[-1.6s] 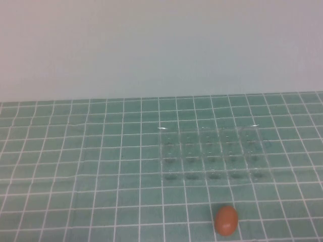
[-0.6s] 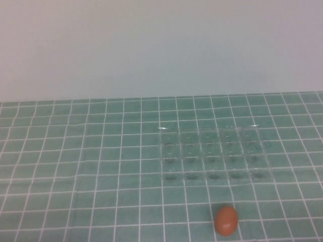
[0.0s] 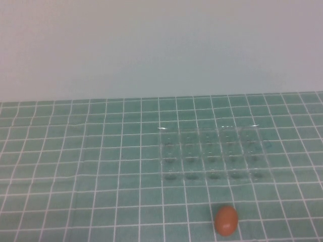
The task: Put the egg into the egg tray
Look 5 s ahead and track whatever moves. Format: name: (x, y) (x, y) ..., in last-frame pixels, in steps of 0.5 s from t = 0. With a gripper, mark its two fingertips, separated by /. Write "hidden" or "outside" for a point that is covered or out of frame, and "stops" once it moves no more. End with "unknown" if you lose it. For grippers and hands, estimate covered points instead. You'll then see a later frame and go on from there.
robot's right gripper: outside outside outside outside outside outside outside (289, 202)/(289, 202) (245, 214)/(245, 214) (218, 218)/(241, 221) (207, 201)/(232, 202)

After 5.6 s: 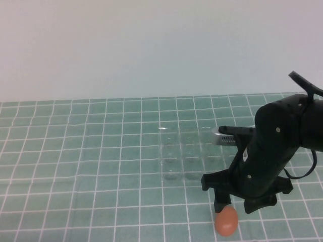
brown egg: (226, 220) (226, 220) (226, 220) (226, 220) (214, 178) (199, 122) (223, 111) (194, 139) (177, 155) (173, 155) (169, 155)
robot's right gripper: (219, 207)/(245, 207) (214, 214)/(239, 215) (213, 219)/(236, 219) (214, 220)/(233, 218) (201, 179)/(216, 171) (190, 129)/(205, 119) (211, 115)/(229, 107) (181, 160)/(194, 148) (168, 160)/(180, 148) (164, 173)/(176, 161) (159, 162)/(170, 150)

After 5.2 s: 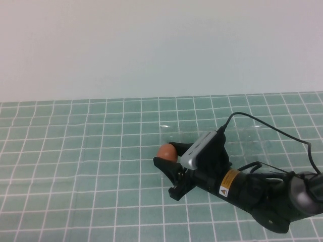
brown egg: (168, 155) (169, 161) (170, 162) (172, 162) (174, 162) stops
clear plastic egg tray: (215, 153) (212, 151) (212, 148) (213, 146) (213, 145) stops
robot's right gripper: (158, 160)/(169, 148) (160, 168)/(171, 157) (159, 167)/(175, 153) (159, 163)/(178, 150) (160, 144)/(180, 127) (208, 102)/(208, 101) (215, 72)/(215, 72) (247, 78)/(248, 78) outside outside outside

